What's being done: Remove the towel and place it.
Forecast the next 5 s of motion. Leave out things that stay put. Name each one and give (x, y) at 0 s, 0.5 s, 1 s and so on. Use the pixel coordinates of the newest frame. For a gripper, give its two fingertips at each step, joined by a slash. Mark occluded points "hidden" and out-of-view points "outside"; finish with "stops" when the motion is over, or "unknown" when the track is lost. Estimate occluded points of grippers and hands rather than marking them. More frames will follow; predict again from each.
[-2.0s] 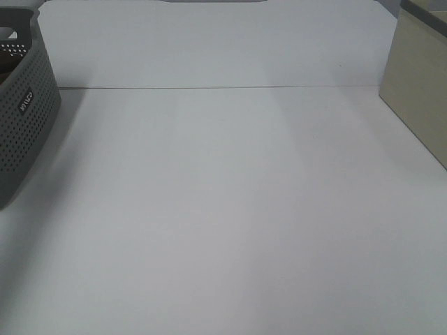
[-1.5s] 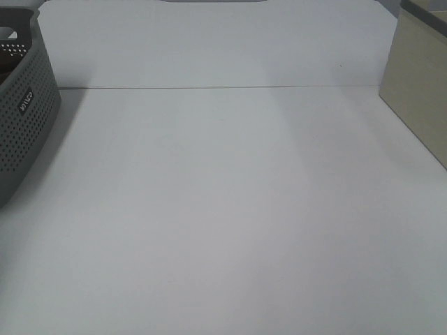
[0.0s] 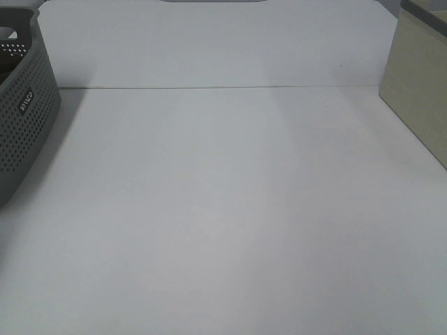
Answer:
brown towel: (4, 73) (4, 72) (3, 70) (18, 53) (58, 50) (109, 65) (146, 64) (150, 66) (140, 61) (148, 70) (150, 72)
right gripper: outside outside outside outside outside (332, 98)/(358, 56) (276, 81)/(291, 49) (233, 67)/(249, 36) (217, 123)/(211, 93) (221, 120)/(218, 94) (224, 92)/(233, 57)

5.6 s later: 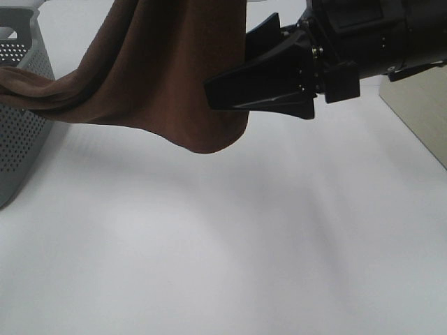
brown towel: (149, 74) (154, 71) (159, 76) (172, 67) (192, 49) (203, 50) (215, 51) (221, 51) (217, 48) (213, 45) (217, 47)
right gripper: (207, 95)/(227, 53) (211, 108)/(235, 74) (215, 109)/(228, 92) (247, 79)/(252, 71) (297, 31)/(299, 24) outside outside outside outside outside outside

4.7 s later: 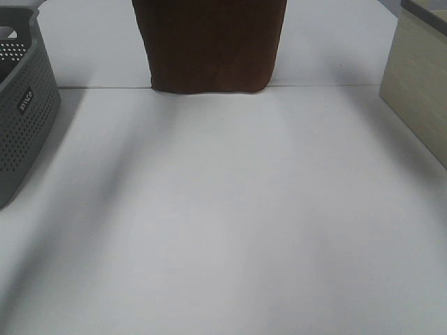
brown towel: (211, 43) (222, 49) (227, 53) (223, 57) (221, 75) (222, 101) (230, 158) (236, 207) (237, 235) (238, 240) (239, 241)
left gripper: outside outside outside outside outside (24, 87)/(32, 81) (36, 199)/(46, 193) (45, 274)/(56, 268) outside outside outside
right gripper: outside outside outside outside outside (366, 54)/(372, 50) (385, 148)/(393, 148) (400, 246)/(408, 249) (406, 326)/(415, 328) (413, 333)/(422, 334) outside

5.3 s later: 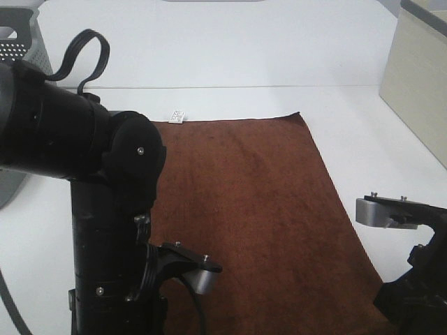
left gripper: outside outside outside (140, 233)/(199, 258) (112, 164)/(165, 173) (90, 132)/(137, 131) (112, 133)/(154, 133) (126, 130)/(166, 128) (141, 131)/(177, 128) (155, 133)/(183, 129) (164, 134)/(171, 132)
right gripper: outside outside outside (381, 173)/(437, 181) (355, 128)/(406, 138) (326, 106)/(368, 114) (301, 116)/(339, 122) (293, 124)/(330, 130) (281, 125)/(316, 128) (275, 126)/(304, 126) (289, 126)/(296, 126)

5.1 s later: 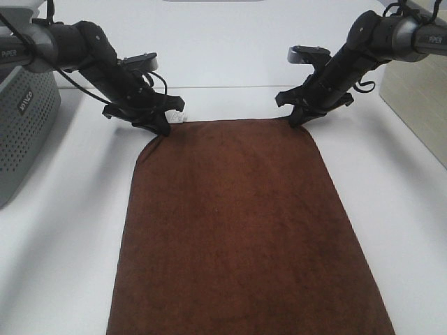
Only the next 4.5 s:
brown towel: (240, 241) (238, 234) (237, 218) (237, 213) (237, 216) (236, 218) stops
left gripper: (165, 135)/(169, 133) (162, 119)/(166, 117) (166, 78)/(172, 75) (178, 70)/(184, 67) (178, 81)/(184, 78) (181, 86)/(186, 83) (183, 88)/(189, 84) (174, 79)/(183, 74) (166, 66)/(177, 63) outside
right gripper: (291, 126)/(295, 126) (289, 106)/(294, 108) (279, 63)/(284, 68) (278, 54)/(282, 58) (277, 67)/(280, 71) (275, 72)/(279, 76) (275, 71)/(279, 78) (280, 57)/(300, 61) (285, 39)/(318, 38) outside

